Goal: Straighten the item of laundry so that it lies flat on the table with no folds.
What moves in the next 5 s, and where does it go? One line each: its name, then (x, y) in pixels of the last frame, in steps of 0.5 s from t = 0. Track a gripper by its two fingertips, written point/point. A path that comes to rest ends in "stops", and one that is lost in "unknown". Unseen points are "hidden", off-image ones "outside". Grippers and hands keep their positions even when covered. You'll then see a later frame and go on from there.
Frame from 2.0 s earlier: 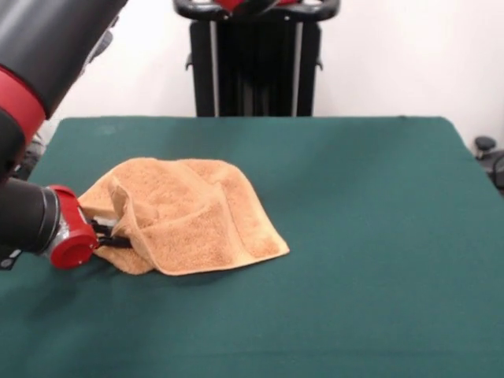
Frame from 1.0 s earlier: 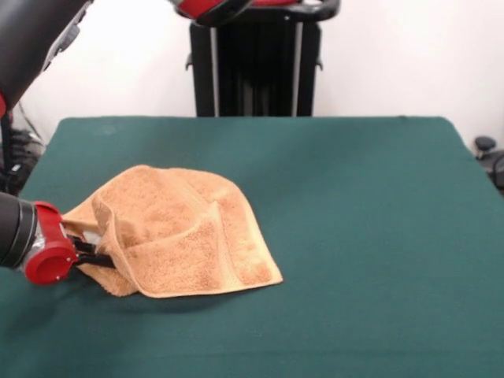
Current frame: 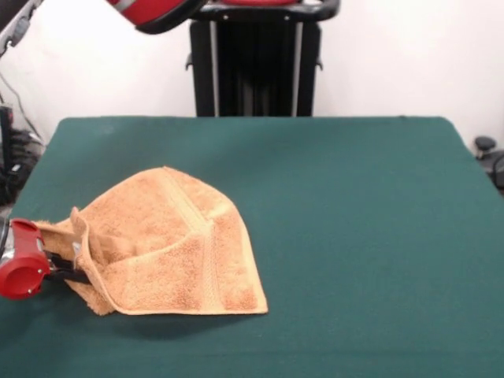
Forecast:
orange towel: (156, 249) (150, 252) (149, 253) (148, 254) (147, 255) (147, 255) (146, 256) (145, 259) (145, 260) (143, 269) (148, 270)
gripper: (100, 276)/(100, 276) (93, 279)/(93, 279) (92, 280)/(92, 280) (89, 280)/(89, 280) (89, 281)/(89, 281) (88, 283)/(88, 283) (87, 285)/(87, 290) (83, 287)/(85, 303) (83, 288)/(85, 305) (77, 305)/(76, 325) (92, 312)/(89, 336)

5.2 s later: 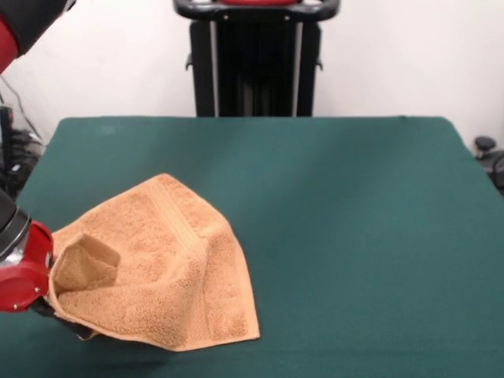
gripper: (92, 307)/(90, 330) (68, 285)/(66, 303) (36, 248)/(32, 264) (25, 214)/(20, 229) (35, 176)/(33, 191) (54, 159)/(55, 175) (78, 157)/(80, 173) (91, 162)/(93, 177) (117, 183)/(121, 200) (124, 209)/(124, 209) (123, 211)/(123, 211)

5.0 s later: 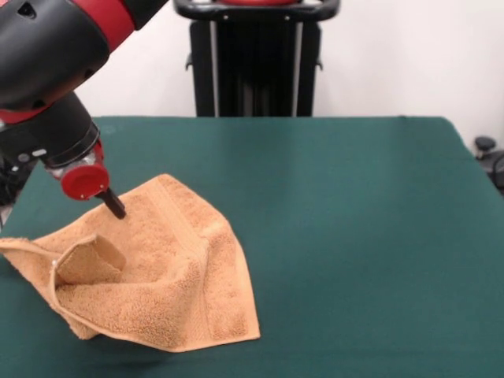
gripper: (123, 211)/(123, 211) (129, 211)/(129, 211) (136, 206)/(136, 206) (139, 204)/(139, 204) (140, 185)/(140, 185) (136, 173)/(136, 173) (137, 172)/(137, 172) (141, 175)/(141, 175) (134, 190)/(134, 190) (113, 210)/(113, 210) (115, 219)/(115, 219)

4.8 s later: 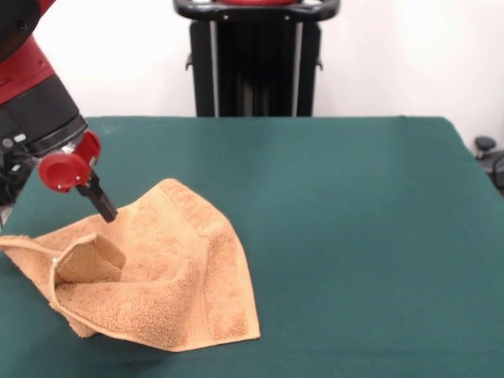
gripper: (114, 215)/(114, 215) (117, 219)/(117, 219) (136, 199)/(136, 199) (158, 182)/(158, 182) (162, 182)/(162, 182) (158, 191)/(158, 191) (151, 212)/(151, 212) stops

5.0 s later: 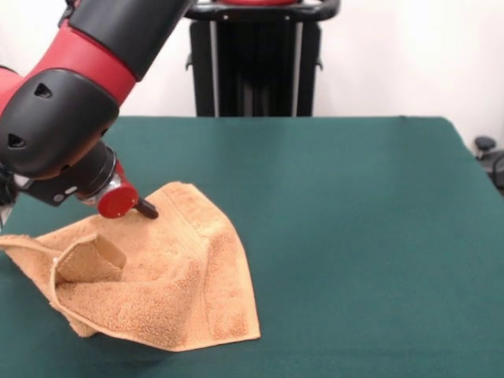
orange towel: (147, 272) (147, 272) (148, 270) (152, 261) (162, 245) (171, 233) (176, 227) (178, 226) (180, 227) stops
gripper: (154, 211)/(154, 211) (155, 211)/(155, 211) (155, 210)/(155, 210) (160, 203)/(160, 203) (175, 187)/(175, 187) (196, 170)/(196, 170) (206, 162)/(206, 162) (211, 160)/(211, 160) (215, 159)/(215, 159) (222, 159)/(222, 159) (227, 160)/(227, 160)

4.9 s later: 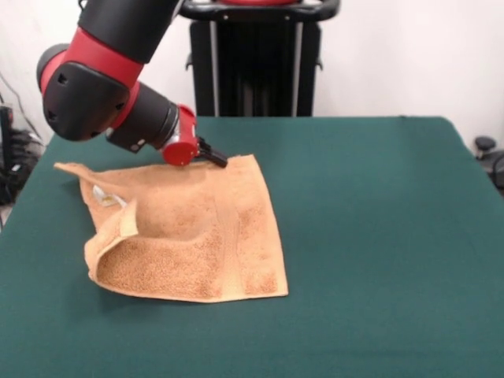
orange towel: (183, 227) (184, 228) (186, 229) (188, 230) (189, 230) (189, 231) (187, 235) stops
gripper: (226, 160)/(226, 160) (234, 160)/(234, 160) (241, 162)/(241, 162) (245, 162)/(245, 162) (249, 162)/(249, 162) (249, 163)/(249, 163) (246, 171)/(246, 171) (228, 181)/(228, 181) (220, 182)/(220, 182) (216, 152)/(216, 152) (219, 133)/(219, 133)

